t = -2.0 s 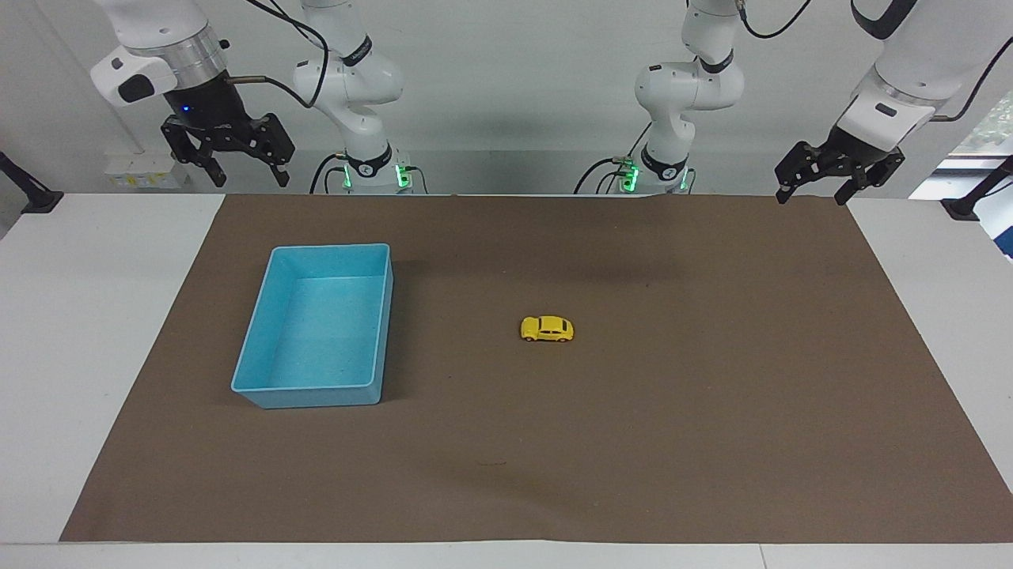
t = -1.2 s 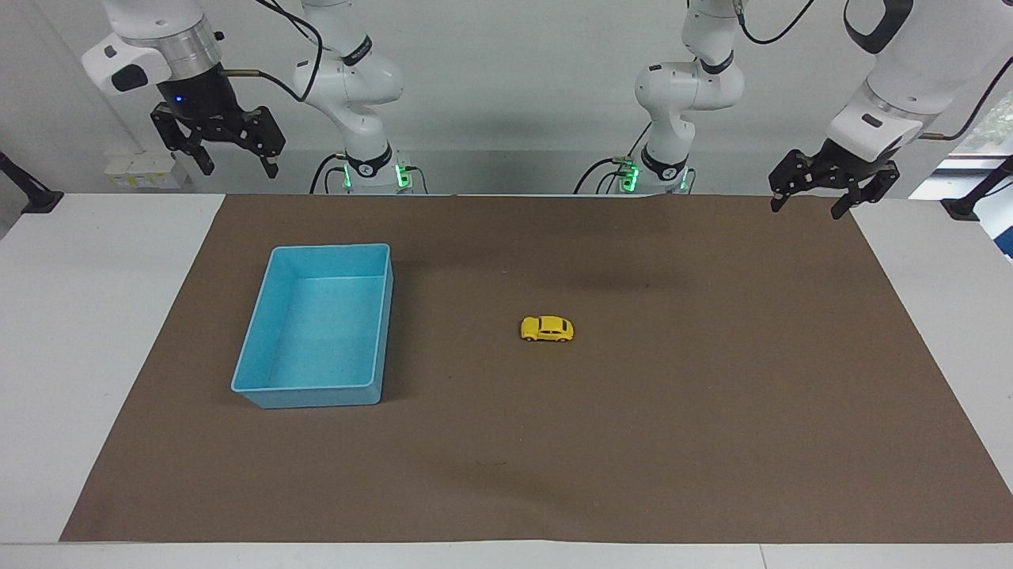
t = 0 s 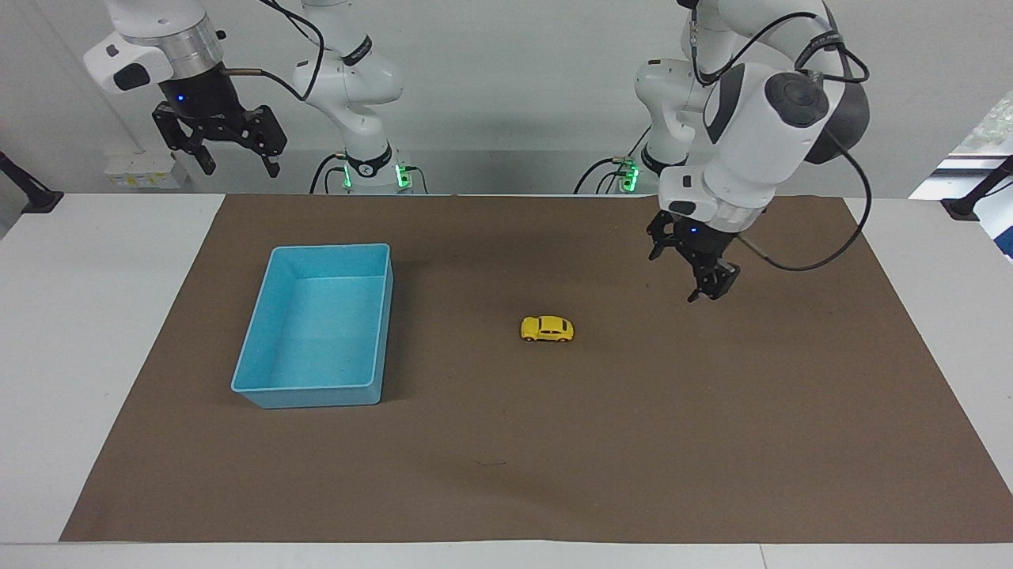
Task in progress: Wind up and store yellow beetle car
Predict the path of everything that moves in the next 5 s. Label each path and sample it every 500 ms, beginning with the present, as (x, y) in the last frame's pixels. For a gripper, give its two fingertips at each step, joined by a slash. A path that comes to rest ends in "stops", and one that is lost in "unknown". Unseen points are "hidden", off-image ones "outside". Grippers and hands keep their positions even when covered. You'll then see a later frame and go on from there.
yellow beetle toy car: (546, 329) (546, 329) (546, 329) (546, 329) (546, 328) (547, 327) (561, 329) (579, 330) (603, 330) (630, 332) (648, 333)
robot's left gripper: (655, 261)/(691, 298) (602, 291)/(622, 332) (563, 299)/(573, 337) (538, 303)/(546, 338) (542, 308)/(549, 339) (545, 318)/(550, 335) (557, 321)/(562, 338) (579, 321)/(585, 338) (602, 321)/(607, 338) (631, 323)/(635, 341) (648, 325)/(653, 343)

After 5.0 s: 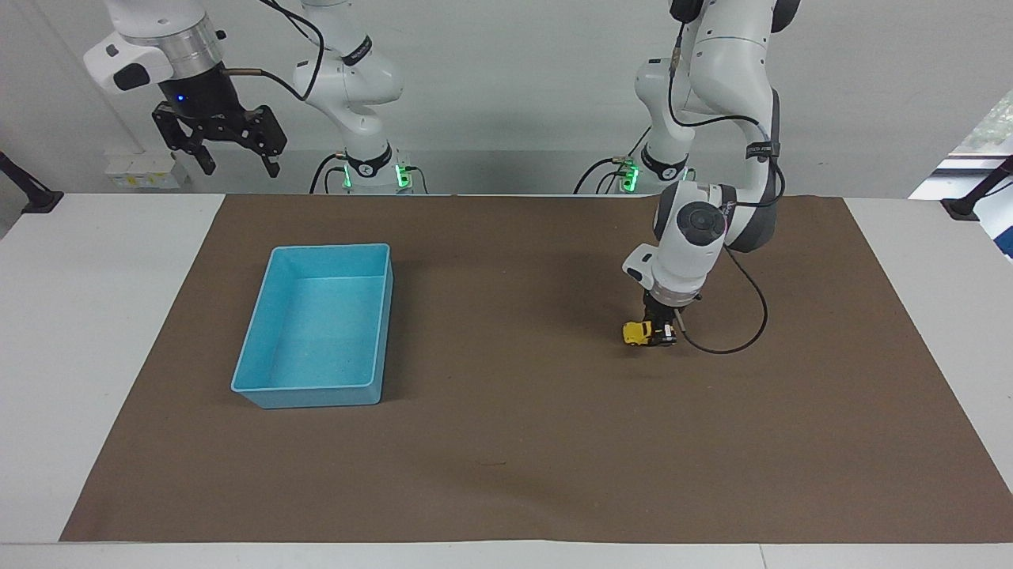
yellow beetle toy car: (649, 333) (578, 330) (457, 324) (421, 322) stops
robot's left gripper: (648, 325)/(653, 343) (656, 305)/(665, 337) (695, 285)/(734, 315) (752, 276)/(807, 283) (791, 225)/(845, 225) (791, 215)/(845, 212) stops
robot's right gripper: (213, 170)/(273, 173) (213, 170)/(273, 173) (213, 170)/(273, 173) (213, 170)/(273, 173) (212, 170)/(272, 173) (220, 175)/(284, 166) (265, 176)/(319, 151) (322, 206)/(354, 171) (366, 245)/(384, 208) (398, 295)/(407, 257) (403, 310)/(408, 273)

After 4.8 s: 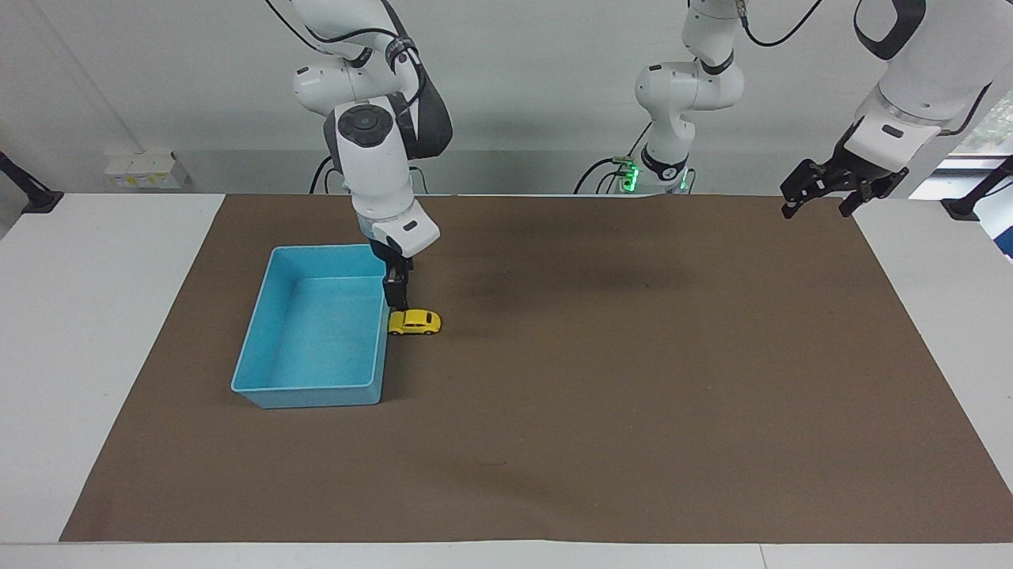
yellow beetle toy car: (415, 322) (415, 322) (415, 322) (415, 324) (431, 325) (439, 318) (404, 308) (357, 301) (328, 299) (334, 305) (334, 315)
robot's right gripper: (403, 308)/(408, 271) (407, 320)/(411, 285) (412, 337)/(416, 303) (415, 332)/(416, 315) (429, 329)/(430, 315) (443, 325)/(445, 310) (413, 309)/(416, 292) (349, 308)/(352, 290) (327, 304)/(329, 287) (334, 310)/(336, 294) (334, 319)/(336, 304)

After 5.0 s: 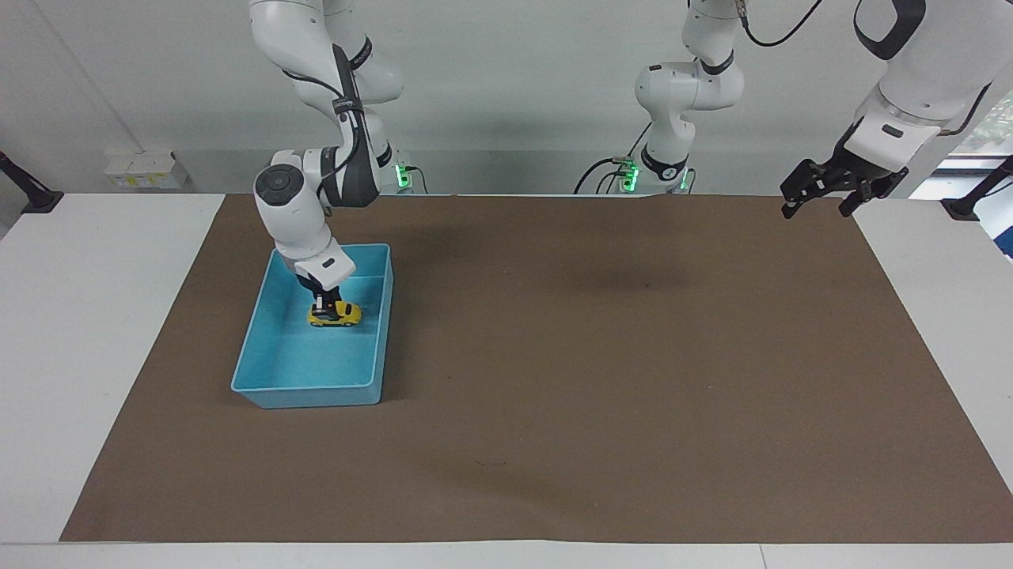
robot's right gripper: (334, 318)/(336, 303) (334, 325)/(337, 302) (321, 325)/(328, 286) (292, 299)/(317, 259) (260, 249)/(311, 222) (253, 219)/(313, 210) (236, 209)/(296, 207) (222, 208)/(282, 207) stops

